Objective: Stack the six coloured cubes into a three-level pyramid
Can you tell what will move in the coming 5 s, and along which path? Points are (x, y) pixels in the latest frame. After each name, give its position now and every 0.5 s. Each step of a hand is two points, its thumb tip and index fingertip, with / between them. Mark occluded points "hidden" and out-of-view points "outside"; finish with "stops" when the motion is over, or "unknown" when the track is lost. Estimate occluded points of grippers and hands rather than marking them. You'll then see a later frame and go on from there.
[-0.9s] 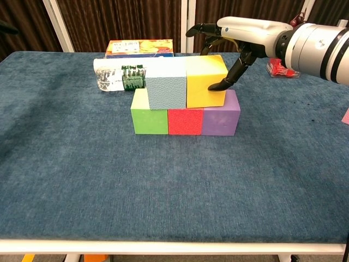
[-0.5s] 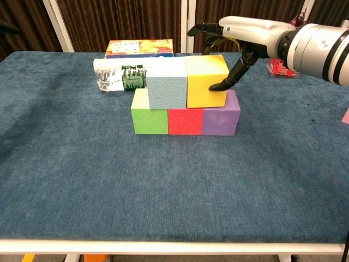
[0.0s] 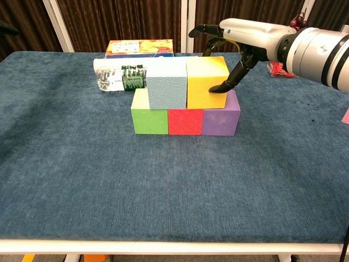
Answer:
pink cube: (347, 116) (347, 116) (347, 116) (347, 116) (347, 116) (347, 116) (347, 116) (347, 115) (343, 108) (324, 97) (286, 112)
right robot hand: (210, 91)/(189, 35) (207, 91)/(189, 36) (207, 91)/(189, 36) (207, 95)/(188, 39) (253, 71)/(242, 15) outside outside outside outside (327, 102)/(320, 47) (291, 124)/(260, 77)

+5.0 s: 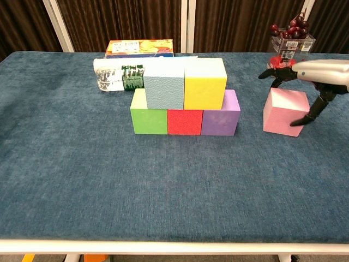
pink cube: (286, 112) (286, 112) (286, 112) (294, 70) (260, 30) (205, 30) (184, 43) (189, 44) (189, 46) (188, 46) (187, 47)
right robot hand: (291, 124)/(260, 77) (299, 124)/(266, 72) (290, 123)/(260, 75) (299, 81)/(269, 23) (265, 36)/(235, 0) (210, 36)/(170, 0) (189, 52)/(142, 0) (193, 53)/(146, 0) (193, 55)/(148, 1) stops

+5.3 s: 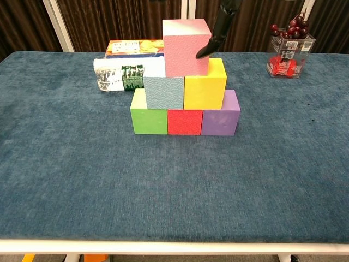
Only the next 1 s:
robot's right hand: (180, 24) outside outside

